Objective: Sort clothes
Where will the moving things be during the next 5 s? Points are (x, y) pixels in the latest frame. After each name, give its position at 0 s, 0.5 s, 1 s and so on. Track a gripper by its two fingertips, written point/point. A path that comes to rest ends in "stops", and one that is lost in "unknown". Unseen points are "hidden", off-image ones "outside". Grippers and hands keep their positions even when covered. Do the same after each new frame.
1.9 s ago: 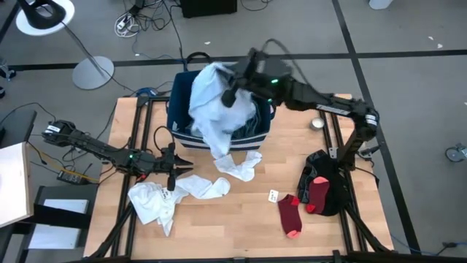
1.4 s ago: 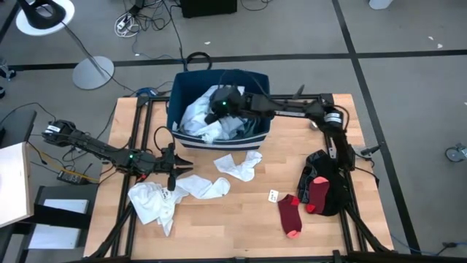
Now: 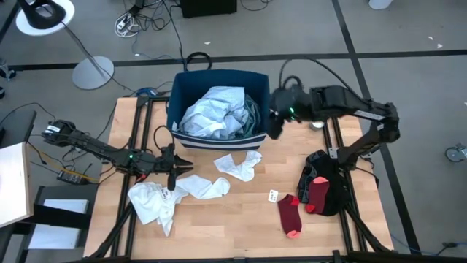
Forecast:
white sock: (203, 187) (203, 187) (203, 187) (203, 187) (205, 188) (207, 183) (223, 110) (213, 99) (208, 108) stops
robot's left gripper: (193, 164)/(193, 168) (195, 167)/(195, 172) (195, 171)/(196, 176) (202, 185)/(202, 189) (203, 191)/(203, 193) (209, 177)/(209, 177) (219, 101)/(219, 101) (206, 78)/(207, 80) (195, 108)/(198, 113) (179, 154)/(181, 161) (164, 183)/(167, 188)
robot's right gripper: (264, 114)/(270, 106) (287, 139)/(293, 130) (288, 162)/(294, 156) (286, 177)/(290, 171) (282, 184)/(283, 179) (281, 182)/(283, 177) (280, 179)/(282, 175) (279, 177)/(280, 173) (278, 177)/(280, 174) stops

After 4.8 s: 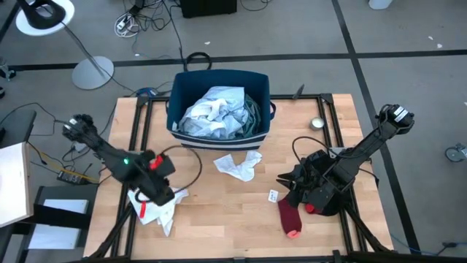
white underwear: (155, 204) (156, 204) (158, 207) (176, 187) (214, 133) (218, 128) (223, 123) (225, 120) stops
robot's left gripper: (167, 174)/(170, 180) (160, 191)/(163, 196) (162, 198)/(162, 198) (175, 176)/(175, 176) (208, 114)/(208, 114) (230, 85)/(230, 85) (240, 114)/(241, 116) (236, 116)/(238, 121) (231, 132)/(232, 140) (246, 172)/(246, 179) (239, 169)/(239, 175)

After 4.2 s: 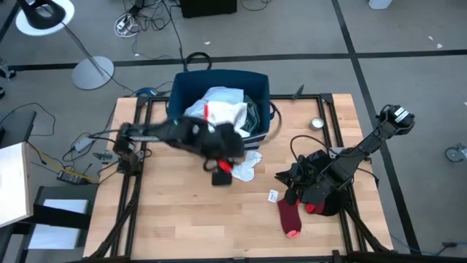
white sock: (239, 167) (240, 168) (242, 169) (246, 171) (246, 123) (243, 109) (242, 115) stops
robot's left gripper: (238, 152)/(238, 160) (245, 171)/(245, 177) (233, 168)/(234, 173) (245, 173)/(245, 173) (246, 110)/(246, 110) (230, 92)/(232, 95) (214, 115)/(215, 121) (203, 163)/(203, 169) (200, 171)/(200, 176) stops
robot's right gripper: (275, 177)/(276, 175) (274, 181)/(275, 178) (274, 179)/(275, 177) (274, 179)/(275, 176) (274, 179)/(275, 176) (274, 179)/(275, 176) (274, 180)/(275, 177) (275, 181)/(276, 179) (289, 179)/(290, 178) (318, 183)/(318, 183) (318, 182)/(324, 180)

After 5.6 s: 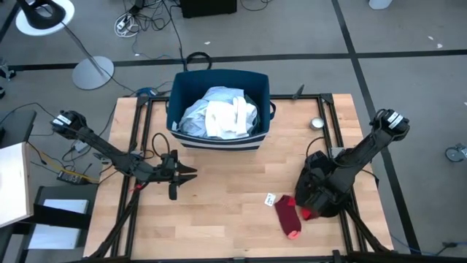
maroon sock: (312, 201) (300, 181) (278, 139) (247, 96) (234, 101) stops
maroon sock with tag: (287, 216) (287, 216) (287, 216) (287, 216) (287, 216) (287, 216) (287, 216) (287, 216) (280, 190) (258, 131) (240, 95)
robot's right gripper: (313, 195)/(314, 194) (307, 182)/(307, 182) (279, 137)/(279, 137) (246, 92)/(247, 91) (247, 100)/(250, 95) (282, 154)/(286, 149) (288, 191)/(292, 187) (285, 205)/(288, 201) (285, 183)/(285, 183) (261, 120)/(261, 120) (244, 94)/(244, 93)

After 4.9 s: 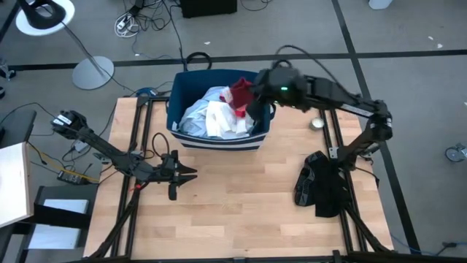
maroon sock with tag: (240, 93) (238, 104) (237, 110) (237, 110) (237, 110) (237, 110) (237, 110) (237, 110) (237, 110) hidden hidden
black underwear: (322, 185) (322, 185) (322, 185) (322, 185) (322, 185) (322, 185) (299, 165) (271, 130) (270, 94) (239, 103) (236, 113)
robot's right gripper: (247, 87)/(247, 87) (239, 101)/(243, 95) (278, 121)/(284, 115) (304, 161)/(311, 157) (307, 176)/(313, 173) (309, 176)/(309, 176) (299, 153)/(299, 153) (282, 100)/(282, 100) (270, 58)/(270, 58) (232, 70)/(232, 70) (224, 117)/(225, 115)

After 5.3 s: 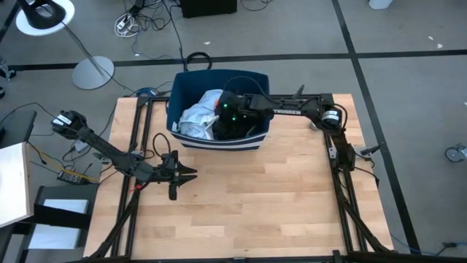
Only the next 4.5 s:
robot's left gripper: (197, 171)/(197, 176) (197, 171)/(197, 176) (197, 171)/(197, 176) (196, 166)/(196, 170) (193, 160)/(192, 165) (183, 154)/(182, 159) (181, 148)/(181, 154) stops
robot's right gripper: (219, 128)/(222, 124) (222, 111)/(227, 106) (261, 121)/(263, 113) (286, 156)/(286, 147) (286, 170)/(285, 162) (284, 179)/(282, 172) (284, 181)/(281, 174) (284, 181)/(281, 174) (283, 180)/(280, 171) (277, 173)/(276, 164)

